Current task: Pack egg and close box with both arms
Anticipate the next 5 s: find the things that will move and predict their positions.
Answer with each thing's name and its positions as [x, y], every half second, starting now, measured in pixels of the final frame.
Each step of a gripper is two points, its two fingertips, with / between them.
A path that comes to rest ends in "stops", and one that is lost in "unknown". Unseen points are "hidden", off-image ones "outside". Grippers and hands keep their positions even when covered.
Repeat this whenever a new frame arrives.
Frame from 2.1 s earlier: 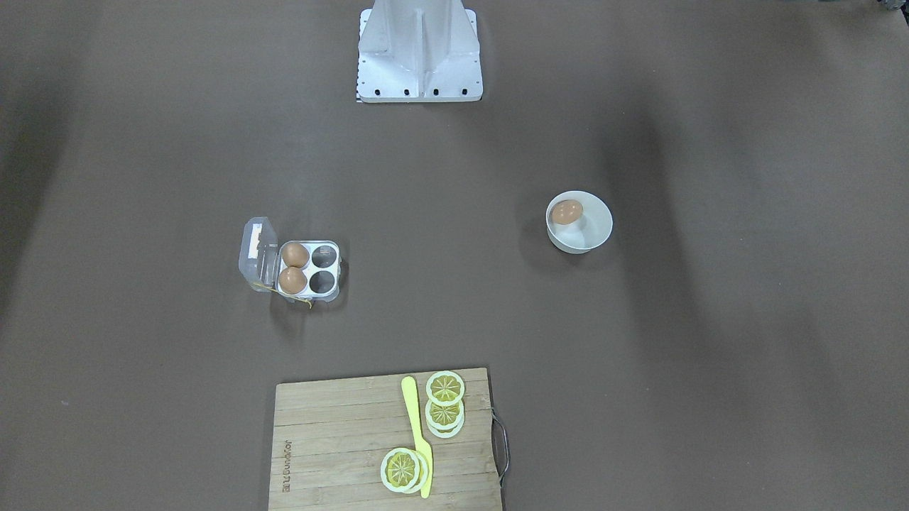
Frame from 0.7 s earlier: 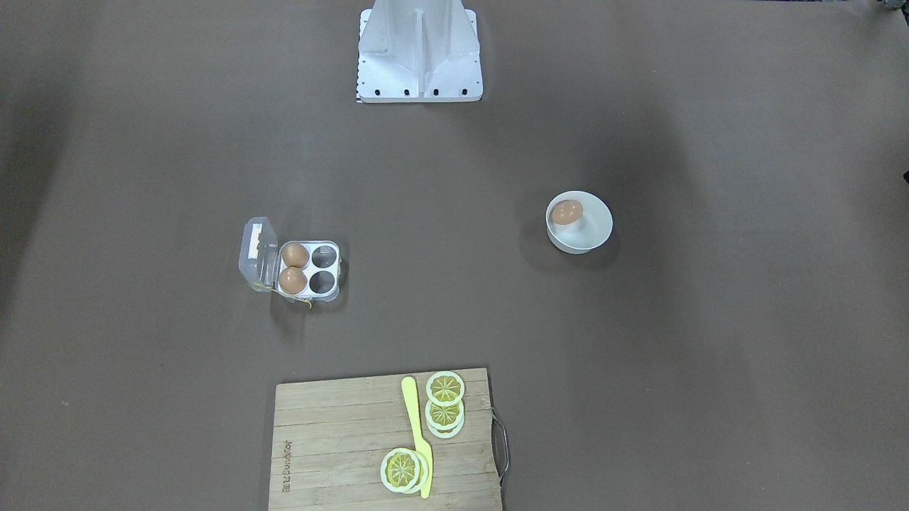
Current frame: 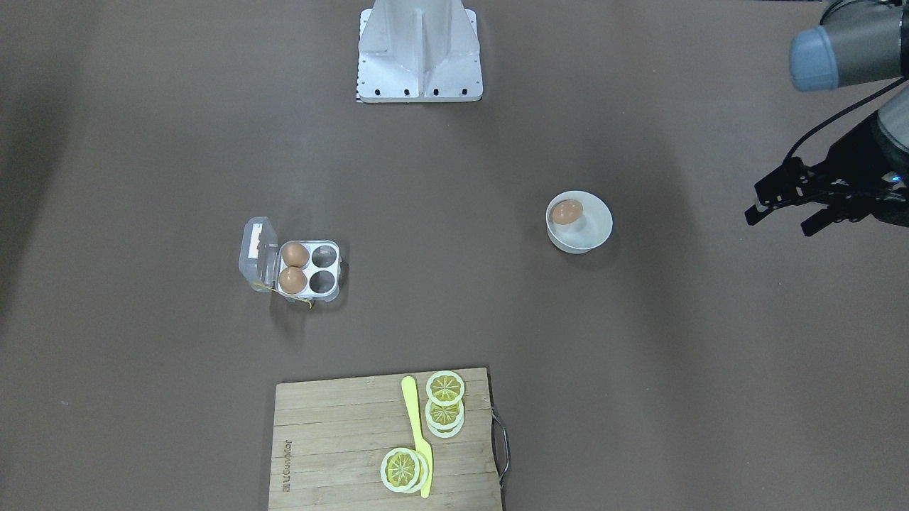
robot's left gripper: [804, 232]/[752, 222] [728, 246]/[672, 230] [685, 255]/[630, 237] [670, 259]/[618, 236] [638, 250]/[589, 225] [610, 240]/[566, 214] [597, 235]/[563, 213] [599, 235]/[566, 212] [597, 234]/[565, 210] [587, 229]/[556, 205] [586, 229]/[555, 204]

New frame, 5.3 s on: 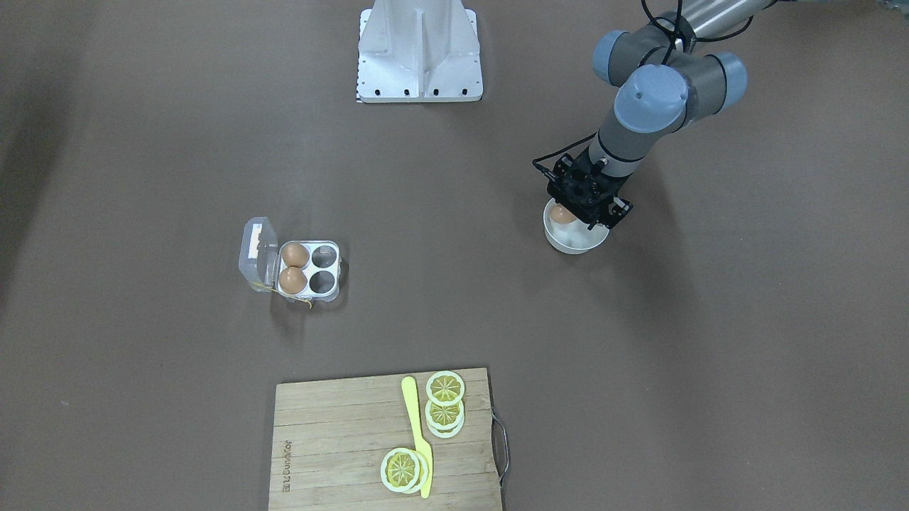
brown egg: [565, 212] [567, 214] [568, 216] [567, 217] [567, 217] [565, 217] [562, 216] [556, 214] [542, 212] [518, 215] [480, 223]
robot's left gripper: [587, 229]/[558, 204] [584, 228]/[559, 206] [581, 228]/[556, 208] [582, 231]/[558, 211] [581, 234]/[557, 214] [576, 232]/[558, 218] [572, 230]/[554, 215] [564, 224]/[546, 208] [552, 223]/[532, 207] [523, 226]/[501, 209] [491, 237]/[468, 221]

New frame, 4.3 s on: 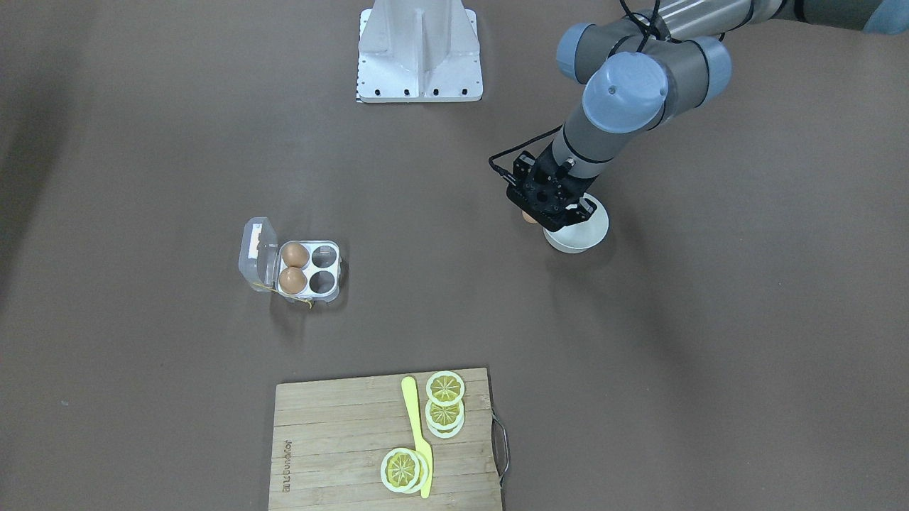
brown egg: [534, 212] [496, 219] [459, 226] [422, 231] [387, 235] [353, 240] [327, 245] [324, 251] [320, 257] stops
robot's left gripper: [536, 223]/[515, 207] [504, 231]/[482, 215] [472, 249]/[449, 234] [431, 251]/[407, 236] [387, 250]/[363, 235] [351, 251]/[327, 237] [333, 259]/[308, 244] [324, 271]/[299, 257] stops

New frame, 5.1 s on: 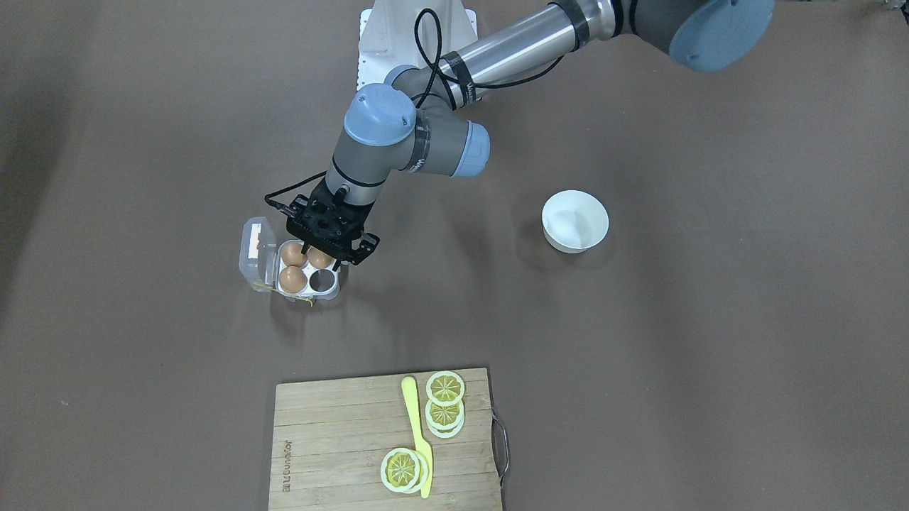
robot's left gripper: [328, 272]/[302, 258] [332, 273]/[292, 250] [335, 268]/[289, 244] [385, 271]/[332, 245] [488, 274]/[433, 245] [603, 254]/[546, 224] [722, 243]/[660, 216] [819, 242]/[754, 218] [878, 233]/[813, 213] outside/[858, 220] outside/[891, 207]

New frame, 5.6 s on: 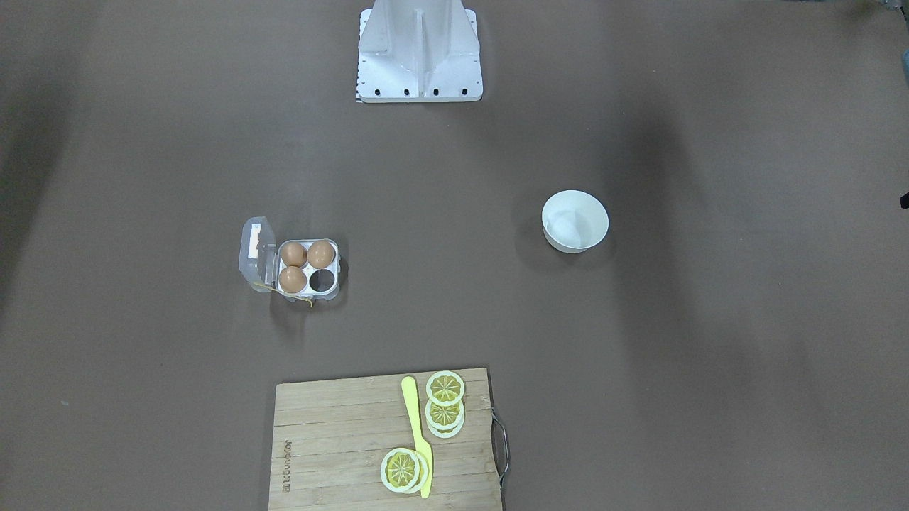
robot's left gripper: outside/[902, 205] outside/[903, 205] outside/[904, 204] outside outside outside outside outside outside outside outside
robot's right gripper: outside outside outside outside outside outside [30, 216]/[30, 216] [90, 221]/[90, 221] [130, 244]/[130, 244] [170, 265]/[170, 265] [208, 265]/[208, 265]

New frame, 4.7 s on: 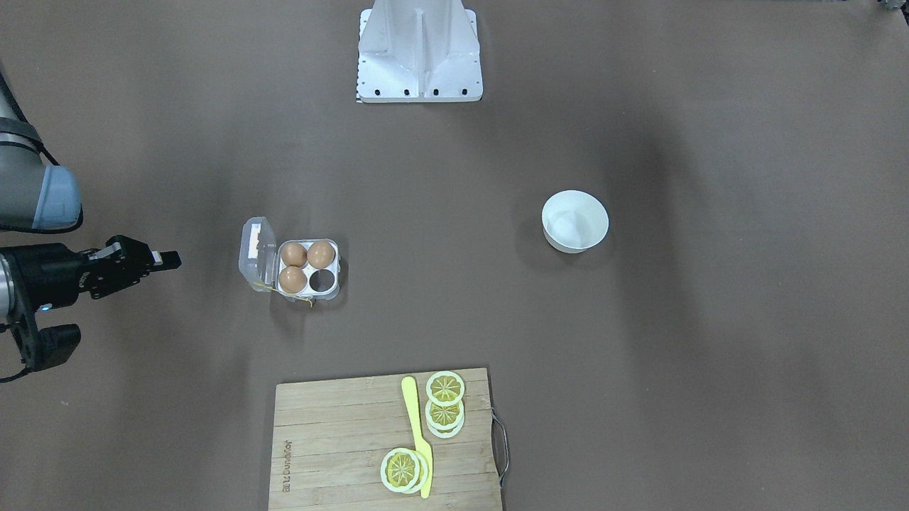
robot's right gripper: [190, 265]/[190, 265] [215, 265]/[215, 265] [228, 264]/[228, 264] [247, 264]/[247, 264] [266, 270]/[266, 270] [280, 274]/[280, 274] [261, 284]/[261, 284] [173, 308]/[173, 308] [82, 322]/[81, 322] [8, 329]/outside outside

